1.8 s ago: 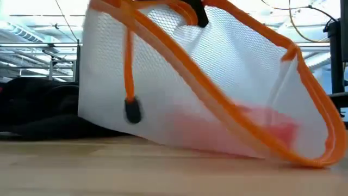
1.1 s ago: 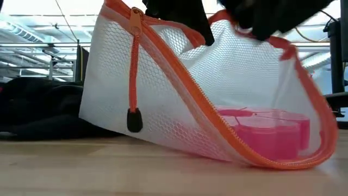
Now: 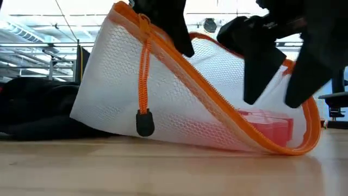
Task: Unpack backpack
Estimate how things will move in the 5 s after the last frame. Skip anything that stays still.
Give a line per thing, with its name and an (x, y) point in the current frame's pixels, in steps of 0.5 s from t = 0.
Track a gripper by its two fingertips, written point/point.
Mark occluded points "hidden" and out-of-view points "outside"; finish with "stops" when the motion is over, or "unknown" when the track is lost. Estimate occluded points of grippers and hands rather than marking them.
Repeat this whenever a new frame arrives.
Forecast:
white mesh pouch with orange zipper: (193, 88) (174, 85) (170, 85) (169, 86) (168, 86) (165, 84) (158, 83) (153, 83) (153, 82) (152, 79) (152, 77)
pink flower-shaped container: (238, 130) (224, 129) (220, 129) (219, 129) (219, 128) (217, 128) (214, 128) (217, 129) (222, 126) (221, 117) (221, 108)
brown speckled cookie toy: (175, 125) (159, 124) (157, 124) (156, 124) (155, 124) (153, 124) (150, 124) (146, 124) (139, 123) (131, 122) (123, 120)
left gripper: (191, 57)/(185, 54) (189, 50)/(183, 48) (189, 51)/(184, 49) (181, 55)/(176, 53) (177, 55)/(171, 53) (177, 50)/(172, 48) (177, 45)/(171, 44) (177, 43)/(172, 41) (179, 42)/(173, 40) (182, 40)/(176, 39) (185, 39)/(180, 37)
right gripper: (249, 103)/(291, 107) (243, 106)/(273, 115) (229, 107)/(263, 122) (230, 98)/(271, 115) (226, 94)/(269, 110) (218, 100)/(258, 116) (216, 112)/(254, 136) (215, 120)/(246, 152) (220, 120)/(245, 148) (222, 112)/(244, 137) (224, 104)/(242, 126)

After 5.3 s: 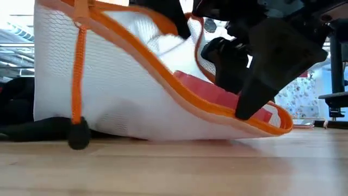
white mesh pouch with orange zipper: (151, 75) (151, 80) (150, 84) (150, 84) (149, 84) (149, 83) (150, 83) (153, 83) (157, 83) (149, 82) (141, 81)
pink flower-shaped container: (220, 102) (217, 114) (215, 126) (219, 128) (217, 128) (220, 121) (232, 106) (272, 64) (312, 23) (312, 53) (311, 83)
left gripper: (187, 38)/(182, 36) (185, 43)/(180, 41) (184, 48)/(178, 45) (184, 50)/(178, 47) (184, 50)/(179, 47) (184, 49)/(179, 46) (182, 49)/(177, 46) (171, 55)/(166, 53) (160, 62)/(155, 59) (156, 54)/(150, 51) (151, 45)/(146, 42)
right gripper: (225, 99)/(241, 119) (220, 106)/(243, 119) (214, 112)/(245, 118) (214, 121)/(241, 137) (213, 125)/(234, 143) (217, 119)/(243, 139) (230, 103)/(262, 123) (267, 54)/(301, 68) (304, 5)/(340, 14) (305, 43)/(335, 55) (305, 81)/(329, 96)

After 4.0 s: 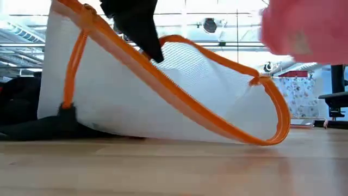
white mesh pouch with orange zipper: (157, 83) (149, 82) (141, 81) (133, 81) (135, 81) (138, 79) (146, 77) (147, 76) (139, 73) (140, 76) (141, 80)
pink flower-shaped container: (312, 23) (312, 53) (311, 83) (311, 113) (314, 121) (314, 129) stops
playing card box: hidden hidden hidden (195, 132) (195, 132) (198, 133) (206, 135) (212, 131) (202, 115) (199, 113) (196, 110)
pink charger with white cable: hidden hidden hidden (113, 114) (113, 114) (116, 115) (121, 115) hidden hidden hidden hidden
brown speckled cookie toy: hidden hidden hidden (152, 123) (152, 123) (154, 123) (161, 124) (162, 124) (140, 124) (139, 124) (137, 124)
left gripper: (160, 62)/(155, 59) (156, 54)/(150, 51) (151, 45)/(146, 42) (146, 36)/(141, 34) (147, 36)/(141, 34) (154, 31)/(148, 28) (169, 21)/(163, 18) (178, 18)/(172, 16) (177, 16)/(171, 14) (179, 14)/(173, 12) (181, 12)/(176, 10)
right gripper: (304, 5)/(340, 14) (305, 43)/(335, 55) (305, 81)/(329, 96) (306, 119)/(324, 138) (307, 120)/(327, 139) (292, 77)/(309, 95) (242, 30)/(258, 40) (186, 69)/(212, 69) (198, 78)/(205, 95) (193, 85)/(201, 102) (189, 93)/(198, 110)

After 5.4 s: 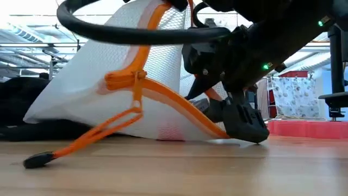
white mesh pouch with orange zipper: (141, 83) (142, 82) (154, 82) (163, 80) (165, 77) (165, 77) (165, 77) (165, 77) (165, 78) (165, 79) (165, 81)
playing card box: (194, 108) (190, 101) (183, 76) (226, 40) (272, 20) hidden (300, 70) (298, 95) (302, 100) (304, 106) (306, 112)
pink charger with white cable: (167, 126) (168, 127) (180, 127) (186, 126) stops
brown speckled cookie toy: (136, 124) (136, 124) (142, 126) (143, 128) (139, 129) stops
left gripper: (183, 10)/(177, 8) (180, 8)/(175, 6) (182, 9)/(176, 7) (182, 14)/(177, 11) (180, 19)/(174, 16) (178, 20)/(172, 17) (178, 20)/(173, 17) (179, 20)/(173, 17) (179, 21)/(174, 18) (180, 23)/(175, 21) (182, 26)/(176, 23)
right gripper: (186, 99)/(195, 116) (188, 97)/(193, 112) (195, 64)/(199, 84) (245, 21)/(252, 36) (291, 0)/(301, 7) outside (310, 55)/(313, 70) (305, 79)/(309, 94) (304, 79)/(311, 92) (284, 51)/(289, 61) (265, 24)/(267, 30)

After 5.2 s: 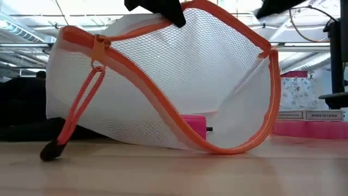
white mesh pouch with orange zipper: (165, 82) (169, 82) (164, 87) (162, 88) (159, 89) (157, 90) (157, 91) (158, 89) (171, 84) stops
pink charger with white cable: (186, 127) (192, 128) (196, 128) (194, 128) (192, 128) (192, 127) (194, 127) (199, 113) (274, 40) (319, 36) hidden
brown speckled cookie toy: (137, 130) (147, 130) (150, 130) (150, 129) (149, 129) (149, 128) (149, 128) (147, 128) (144, 130) stops
left gripper: (182, 27)/(177, 24) (186, 24)/(181, 21) (185, 27)/(180, 24) (184, 30)/(179, 27) (183, 32)/(178, 30) (182, 35)/(177, 32) (182, 37)/(176, 34) (183, 32)/(178, 29) stops
right gripper: (257, 13)/(259, 17) (207, 59)/(204, 65) (188, 100)/(198, 112) (187, 100)/(196, 112) (186, 101)/(194, 113) (185, 105)/(194, 118) (183, 115)/(198, 131) (190, 109)/(201, 125) (275, 30)/(296, 43) (307, 33)/(336, 38) outside

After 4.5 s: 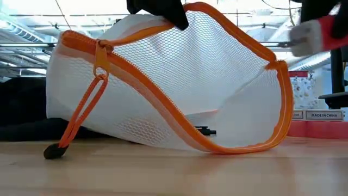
brown speckled cookie toy: (144, 130) (144, 130) (144, 130) (144, 130) (144, 130) (144, 130) (147, 130) (151, 130) (154, 130) (155, 129) (156, 127)
right gripper: (307, 33)/(336, 38) outside outside outside outside outside outside outside (177, 63)/(177, 69) (165, 90)/(166, 98) (166, 62)/(172, 70)

